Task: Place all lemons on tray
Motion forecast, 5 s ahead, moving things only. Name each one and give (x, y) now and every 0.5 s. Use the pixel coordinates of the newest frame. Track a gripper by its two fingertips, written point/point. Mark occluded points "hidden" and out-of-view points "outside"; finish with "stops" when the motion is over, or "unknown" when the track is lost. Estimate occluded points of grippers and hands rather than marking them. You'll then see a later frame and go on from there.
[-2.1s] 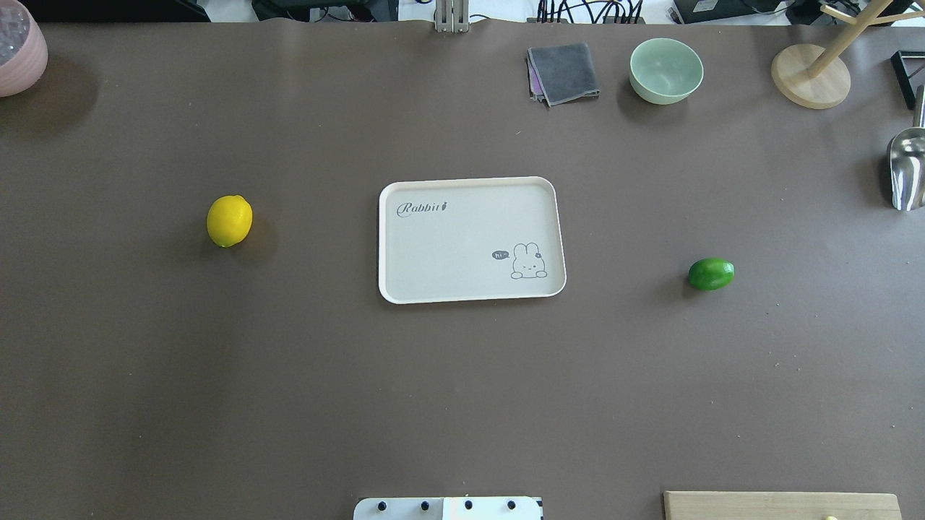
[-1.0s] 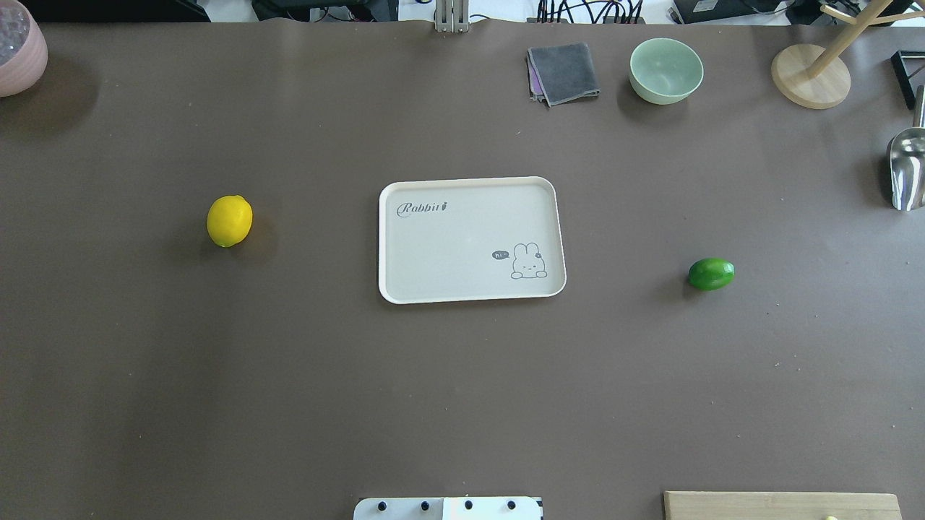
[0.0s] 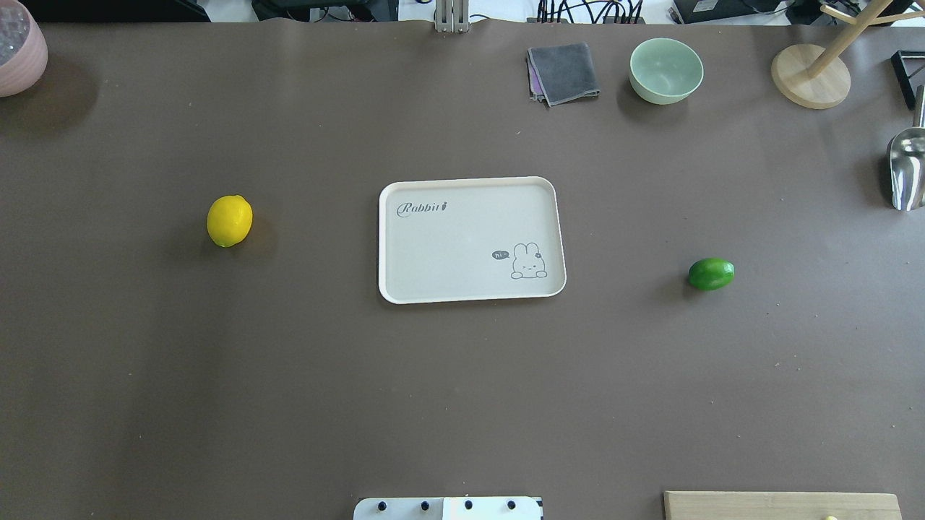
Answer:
robot's left gripper: outside outside outside outside outside outside outside/(50, 190) (105, 206)/(157, 208) (130, 211)/(183, 213) stops
robot's right gripper: outside outside outside outside outside (883, 237)/outside (799, 232)/(847, 255) (738, 248)/(784, 274) (700, 262)/(741, 292) (683, 260)/(718, 287) (691, 262)/(717, 283)

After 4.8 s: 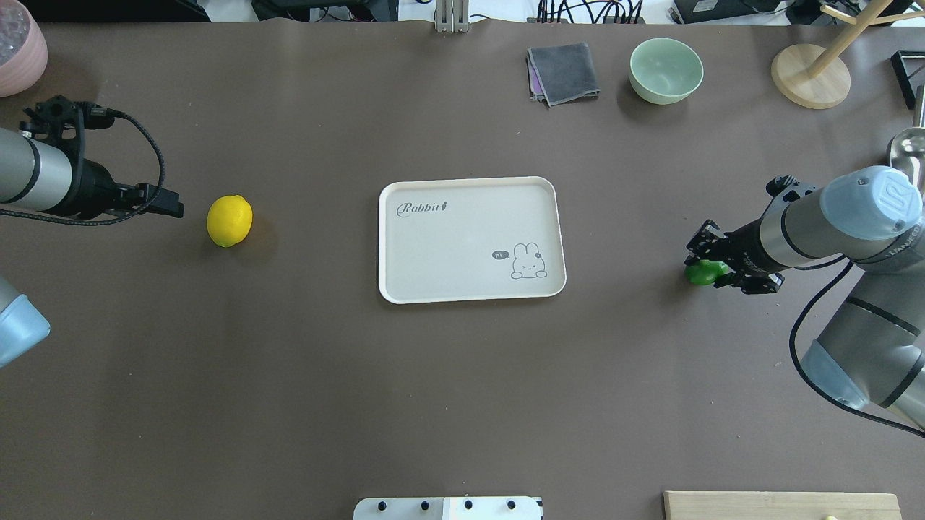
yellow lemon: (230, 221) (230, 221) (230, 221) (230, 220) (238, 215) (258, 198) (321, 196) (396, 201) (410, 229) stops
green lime: (708, 272) (702, 260) (640, 242) (574, 246) (537, 263) (525, 268) stops
robot's left gripper: (127, 210)/(180, 211) (142, 222)/(195, 221) (186, 241)/(237, 242) (191, 238)/(240, 243) (214, 229)/(252, 232) (230, 214)/(262, 216) (304, 208)/(336, 205) (379, 217)/(412, 213) (389, 217)/(424, 212) (278, 201)/(332, 203) (82, 164)/(138, 183)
robot's right gripper: (688, 263)/(716, 285) (685, 255)/(711, 275) (622, 223)/(649, 244) (551, 241)/(579, 259) (515, 260)/(545, 274) (503, 267)/(533, 279) (505, 262)/(535, 273) (514, 235)/(563, 255) (585, 204)/(636, 223) (678, 192)/(730, 204) (813, 188)/(867, 188)

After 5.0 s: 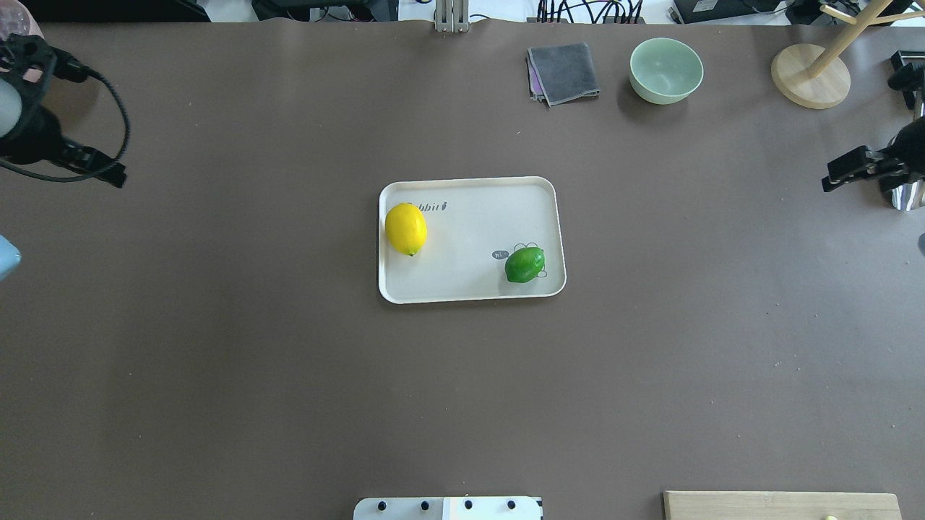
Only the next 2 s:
robot's left gripper: (66, 162)/(123, 182) outside outside outside outside
robot's right gripper: (823, 189)/(877, 189) outside outside outside outside

